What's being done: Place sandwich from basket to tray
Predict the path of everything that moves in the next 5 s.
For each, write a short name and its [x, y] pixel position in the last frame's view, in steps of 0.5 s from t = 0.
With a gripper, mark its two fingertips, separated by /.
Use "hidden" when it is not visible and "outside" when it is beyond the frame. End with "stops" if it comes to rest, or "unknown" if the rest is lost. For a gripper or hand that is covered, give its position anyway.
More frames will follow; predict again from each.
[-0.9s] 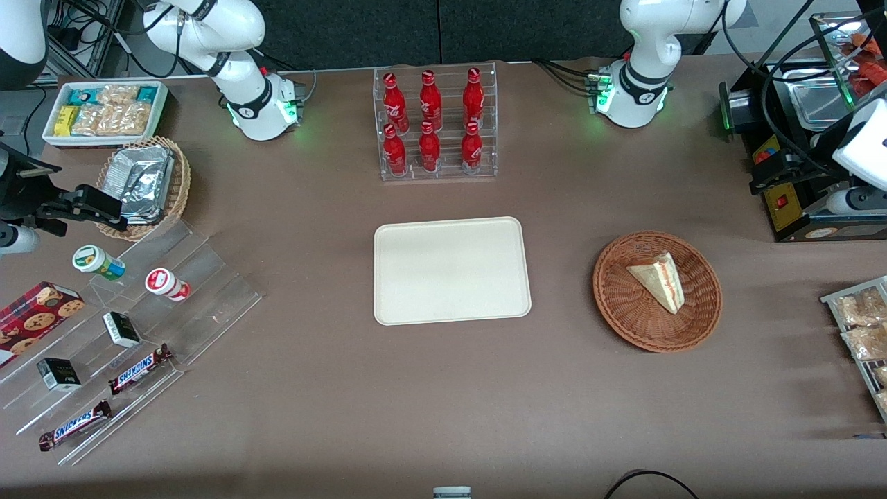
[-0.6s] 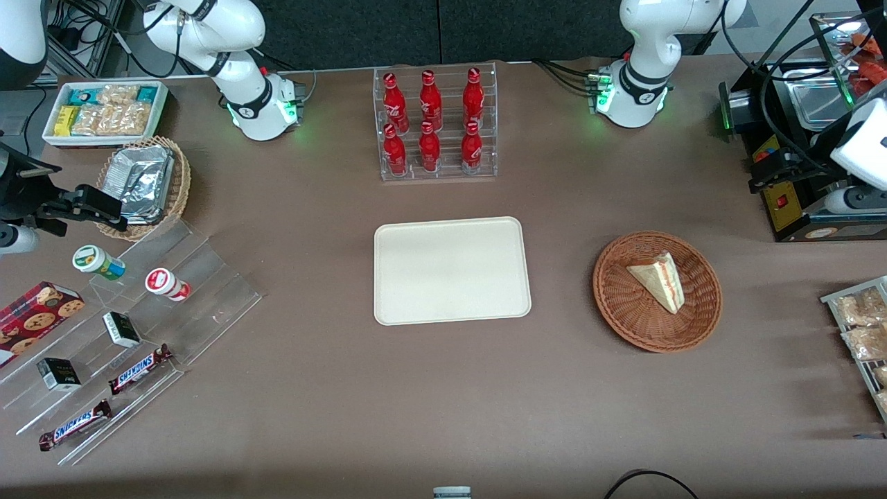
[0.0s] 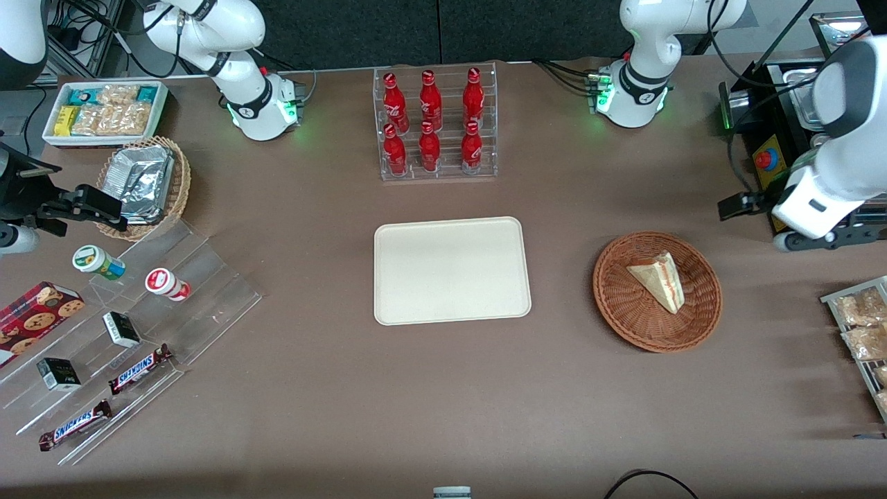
triangular sandwich: [660, 281] [660, 281] [660, 281] [660, 281] [660, 281] [660, 281] [661, 281] [626, 280] [557, 280] [499, 278] [468, 274]
gripper: [724, 216]/[773, 210] [695, 252]/[733, 237] [678, 274]/[709, 252] [658, 274]/[689, 254] [650, 275]/[680, 254] [651, 274]/[667, 262] [657, 270]/[664, 264] [625, 264]/[631, 261] [555, 256]/[562, 255] [497, 258]/[503, 258] [468, 254]/[474, 254]

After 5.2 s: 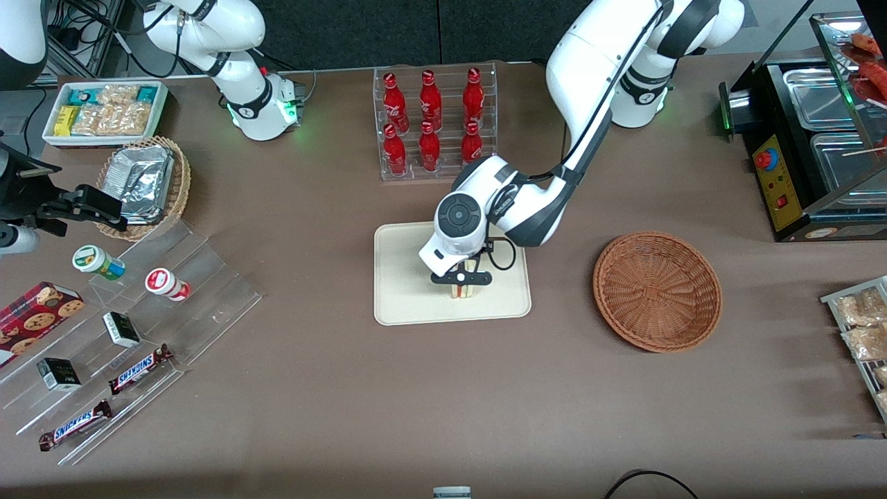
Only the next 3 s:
gripper: [462, 253]/[468, 253] [457, 255]/[471, 255] [442, 254]/[479, 254] [475, 256]/[516, 251] [533, 270]/[576, 265] [579, 270]/[624, 266] [651, 247]/[699, 244]

